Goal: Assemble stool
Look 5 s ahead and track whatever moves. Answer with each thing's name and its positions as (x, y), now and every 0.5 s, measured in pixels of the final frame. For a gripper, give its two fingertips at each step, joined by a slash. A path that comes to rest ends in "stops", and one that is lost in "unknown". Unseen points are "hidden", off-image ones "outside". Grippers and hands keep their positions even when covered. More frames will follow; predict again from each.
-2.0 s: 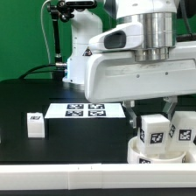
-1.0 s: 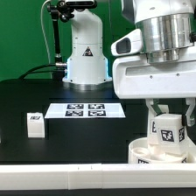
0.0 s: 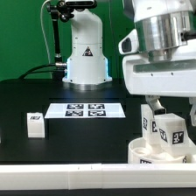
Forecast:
white tagged stool leg: (154, 126) (154, 126) (154, 126) (154, 126) (154, 126) (154, 126) (154, 126) (154, 126) (154, 126) (158, 127) (160, 127)
gripper: (163, 120)/(190, 123) (155, 111)/(194, 110) (153, 113)/(194, 109) (155, 113)/(192, 107) (162, 115)/(186, 107) (168, 117)/(178, 109) (177, 122)/(169, 113) (183, 126)/(164, 116) (184, 126)/(166, 117) (178, 127)/(167, 120) (174, 126)/(169, 121)

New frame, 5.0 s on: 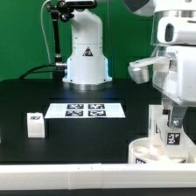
white tagged stool leg: (172, 136) (172, 136) (175, 136) (176, 136) (178, 136) (179, 136) (182, 136) (184, 135) (183, 135) (179, 134) (179, 134)
white tagged stool leg: (160, 127) (160, 127) (159, 127) (157, 127) (157, 127) (156, 127) (155, 127) (155, 122) (154, 119) (149, 125) (149, 125)
round white stool seat: (158, 153) (158, 153) (158, 153) (158, 153) (158, 154) (158, 154) (158, 154) (156, 151) (155, 149) (154, 152) (154, 152)
gripper: (174, 126)/(169, 121) (169, 125)/(173, 121) (166, 124)/(181, 122) (167, 123)/(186, 122) (167, 122)/(189, 123) (172, 121)/(191, 124) (178, 121)/(191, 125) (191, 120)/(194, 125) (193, 120)/(190, 126) (175, 105)/(179, 112) (147, 103)/(153, 110)

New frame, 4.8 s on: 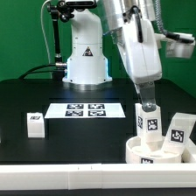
gripper: (145, 103)/(150, 109) (147, 104)/(153, 110) (96, 112)/(115, 117) (76, 115)/(96, 118) (66, 118)/(102, 119) (42, 123)/(78, 117) (42, 124)/(80, 120) (38, 124)/(75, 120) (18, 120)/(54, 119) (22, 119)/(56, 119) (20, 119)/(52, 118)

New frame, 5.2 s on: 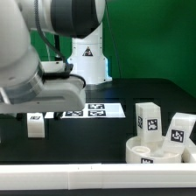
white tagged stool leg: (36, 125) (36, 125) (36, 125) (36, 125) (39, 124) (62, 102) (101, 130) (115, 141) stops
gripper: (23, 118)/(54, 117) (23, 118)/(54, 119) (22, 126)/(52, 126) (25, 129)/(48, 129) (29, 129)/(44, 129) (51, 105)/(68, 106) (63, 103)/(79, 104) (65, 108)/(80, 109) (55, 109)/(88, 116) (56, 113)/(90, 120) (78, 119)/(109, 129)

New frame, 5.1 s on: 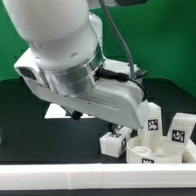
gripper: (80, 119)/(111, 129) (79, 125)/(110, 135) (85, 133)/(114, 144) (87, 137)/(117, 147) (85, 139)/(114, 149) (79, 135)/(107, 146) (76, 138)/(104, 150) (90, 143)/(121, 152) (88, 147)/(119, 152) (86, 142)/(116, 148) (90, 143)/(120, 150)

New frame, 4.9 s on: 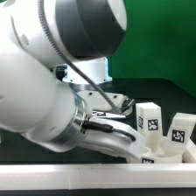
white tagged stool leg: (115, 141) (115, 141) (115, 141) (115, 141) (115, 141) (115, 141) (114, 141) (109, 140) (109, 132) (113, 126) (114, 118)
gripper: (87, 144)/(118, 151) (88, 145)/(118, 153) (88, 147)/(118, 155) (87, 144)/(117, 151) (89, 144)/(119, 151) (89, 145)/(118, 152) (92, 142)/(120, 149) (97, 143)/(114, 148) (98, 142)/(113, 145) (105, 123)/(122, 125) (103, 127)/(122, 127)

